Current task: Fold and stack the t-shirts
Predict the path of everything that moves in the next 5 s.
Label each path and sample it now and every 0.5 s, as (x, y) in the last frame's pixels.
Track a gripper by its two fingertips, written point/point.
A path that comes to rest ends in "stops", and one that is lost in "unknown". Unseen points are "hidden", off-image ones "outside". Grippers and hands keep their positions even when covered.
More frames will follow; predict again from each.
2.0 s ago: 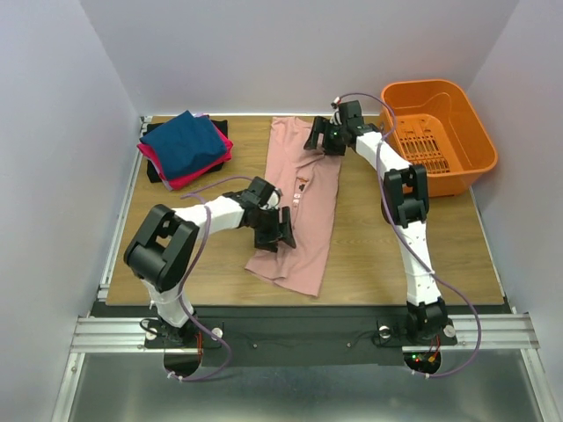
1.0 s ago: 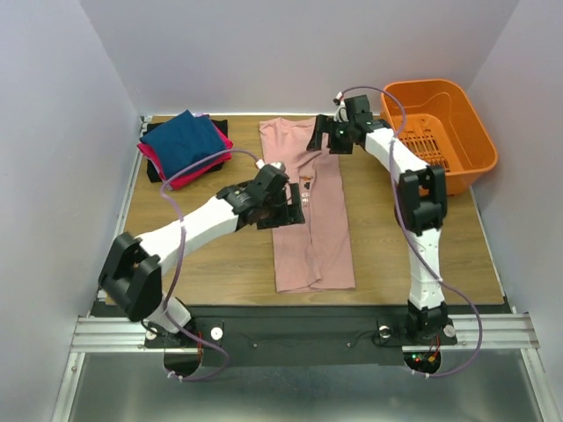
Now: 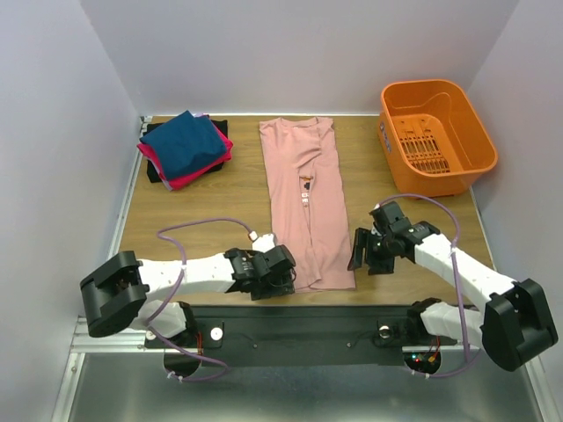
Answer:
pink t-shirt: (307, 204) (307, 204) (307, 204) (307, 204) (306, 201) (305, 195) (304, 189) (303, 179) (303, 173) stops
robot's left gripper: (270, 294)/(291, 290) (272, 293)/(291, 288) (273, 292)/(290, 287) (277, 290)/(289, 286) (286, 287)/(286, 287) (285, 283)/(285, 283) (286, 244)/(286, 244) (279, 212)/(279, 212) (278, 186)/(278, 186) (273, 179)/(273, 179) (274, 174)/(278, 173)
robot's right gripper: (348, 269)/(367, 273) (348, 279)/(363, 281) (344, 286)/(357, 288) (349, 289)/(351, 289) (350, 289)/(350, 289) (342, 264)/(342, 264) (335, 240)/(335, 240) (336, 211)/(336, 211) (335, 182)/(335, 182) (336, 175)/(336, 175) (336, 168)/(336, 168)

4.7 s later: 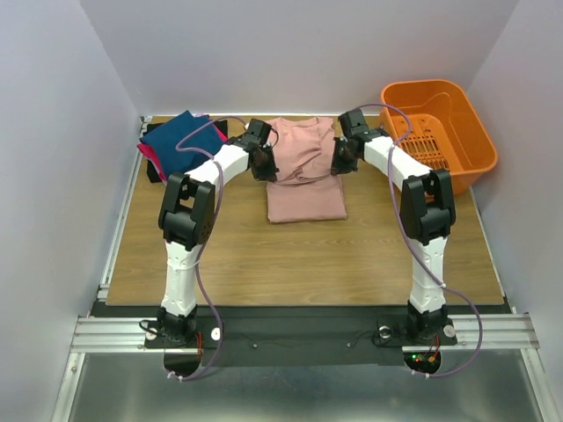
pink t-shirt: (303, 170) (303, 169) (303, 168) (303, 168) (303, 168) (303, 168) (303, 168) (303, 168) (303, 168) (305, 174) (308, 196)
robot's left gripper: (275, 179)/(275, 179) (262, 163)/(283, 156) (260, 176)/(283, 171) (258, 209)/(281, 204) (264, 214)/(285, 210) (262, 217)/(280, 214) (265, 218)/(278, 216) (267, 219)/(280, 217) (271, 219)/(277, 218) (274, 219)/(274, 219) (279, 242)/(279, 242)
robot's right gripper: (336, 172)/(336, 172) (326, 160)/(345, 164) (321, 166)/(341, 169) (332, 200)/(353, 204) (336, 212)/(352, 215) (339, 212)/(343, 213) (339, 212)/(341, 213) (339, 213)/(341, 213) (339, 213)/(340, 213) (339, 215)/(339, 215) (344, 237)/(344, 237)

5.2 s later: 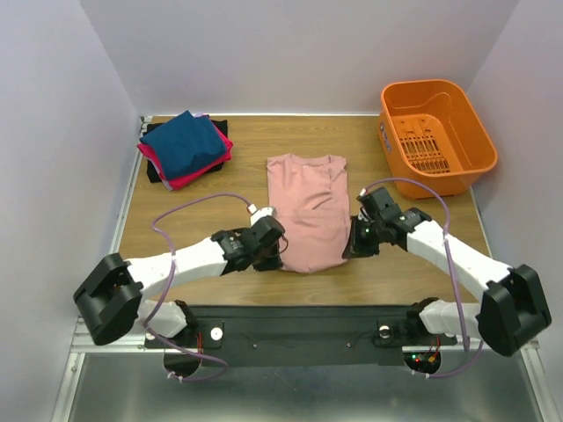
pink t-shirt: (309, 212) (310, 229) (311, 218) (315, 216) (312, 212) (311, 209) (309, 206) (309, 205) (309, 205) (309, 205) (313, 204)
robot's left gripper: (280, 264)/(280, 264) (292, 276)/(292, 276) (282, 233)/(282, 233) (276, 215)/(276, 215) (273, 196)/(273, 196) (272, 195)/(272, 195) (242, 164)/(266, 153) (247, 213)/(270, 203) (257, 220)/(276, 208) (262, 223)/(280, 210) (287, 213)/(304, 202)
robot's right gripper: (343, 256)/(343, 256) (352, 253)/(352, 253) (353, 221)/(353, 221) (353, 194)/(353, 194) (345, 175)/(345, 175) (340, 173)/(340, 173) (332, 137)/(354, 140) (324, 186)/(343, 188) (323, 199)/(340, 201) stops

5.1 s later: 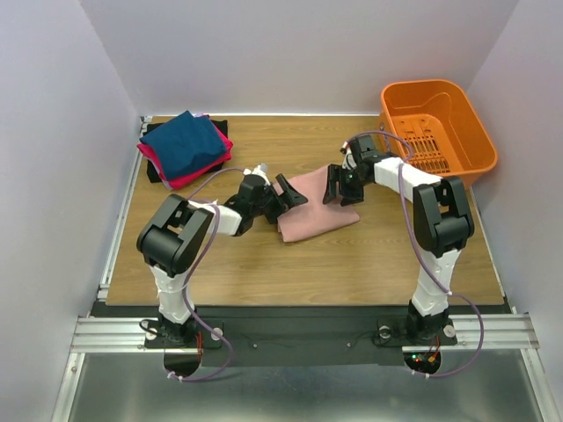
pink t-shirt: (314, 204) (318, 202) (310, 188) (267, 157) (238, 120) (202, 124) (189, 122) (188, 142) (188, 143) (186, 146) (182, 147)
robot's left gripper: (290, 212)/(306, 201) (302, 208)/(304, 206) (291, 183)/(293, 182) (260, 144)/(262, 143) (230, 106)/(232, 105) (191, 109)/(192, 107) (176, 110)/(178, 108) (169, 149)/(171, 147) (167, 153)/(169, 152) (158, 162)/(174, 149) (140, 171)/(161, 153)

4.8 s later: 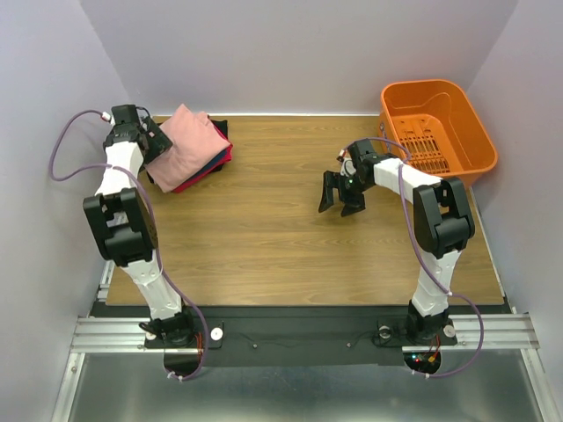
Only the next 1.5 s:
robot's left gripper: (146, 165)/(167, 148) (138, 196)/(161, 176) (192, 206)/(217, 192) (198, 208)/(224, 195)
robot's right gripper: (319, 211)/(340, 215) (321, 204)/(343, 207) (338, 197)/(363, 196) (352, 209)/(378, 209)

